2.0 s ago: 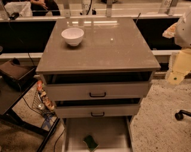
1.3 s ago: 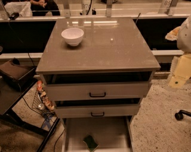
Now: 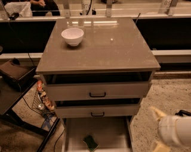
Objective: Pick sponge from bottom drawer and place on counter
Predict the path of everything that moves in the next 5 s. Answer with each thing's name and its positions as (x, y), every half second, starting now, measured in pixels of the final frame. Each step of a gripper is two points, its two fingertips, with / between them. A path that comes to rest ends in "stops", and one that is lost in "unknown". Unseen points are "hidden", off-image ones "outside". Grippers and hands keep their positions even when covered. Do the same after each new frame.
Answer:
robot gripper with yellow fingers: (150, 107)/(148, 151) (144, 115)/(140, 151) (138, 115)/(130, 151) (129, 118)/(117, 151) (121, 124)/(110, 151) (115, 129)/(105, 151) (114, 131)/(104, 151) (109, 133)/(98, 151) (104, 133)/(93, 151) (100, 138)/(89, 151) (99, 138)/(88, 151)

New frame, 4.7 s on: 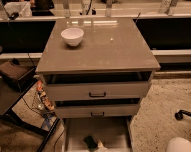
robot gripper with yellow fingers: (99, 140)/(88, 151) (99, 138)/(88, 151) (100, 136)/(89, 151) (101, 132)/(89, 151) (101, 129)/(88, 151) (100, 128)/(87, 151) (99, 129)/(85, 151) (98, 130)/(86, 151) (96, 132)/(86, 151) (94, 135)/(85, 151) (90, 137)/(82, 151)

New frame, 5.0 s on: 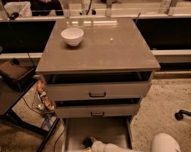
green and yellow sponge: (90, 145) (89, 145) (89, 145) (94, 144) (101, 143) (112, 133) (119, 128) (121, 126) (127, 116) (136, 102) (145, 87)
robot gripper with yellow fingers: (90, 137)/(82, 151) (90, 138)/(83, 150) (89, 138)/(83, 149) (95, 137)/(89, 147) (101, 136)/(95, 146) (113, 124)/(106, 135) (120, 119)/(112, 130) (123, 118)/(114, 128) (129, 107)/(120, 117) (138, 93)/(128, 102) (147, 78)/(136, 88)

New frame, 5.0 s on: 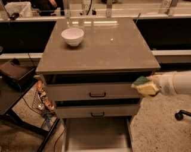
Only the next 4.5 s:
green and yellow sponge: (145, 87) (144, 74) (140, 66) (136, 61) (131, 56) (128, 49) (127, 44) (126, 45) (125, 49) (123, 53)
robot gripper with yellow fingers: (147, 78)/(136, 88) (145, 64)/(135, 75) (141, 56)/(132, 68) (136, 51)/(127, 62) (131, 46)/(122, 57) (126, 40)/(119, 50) (126, 35)/(120, 45) (125, 36)/(118, 46) (127, 34)/(117, 50) (130, 32)/(115, 54)

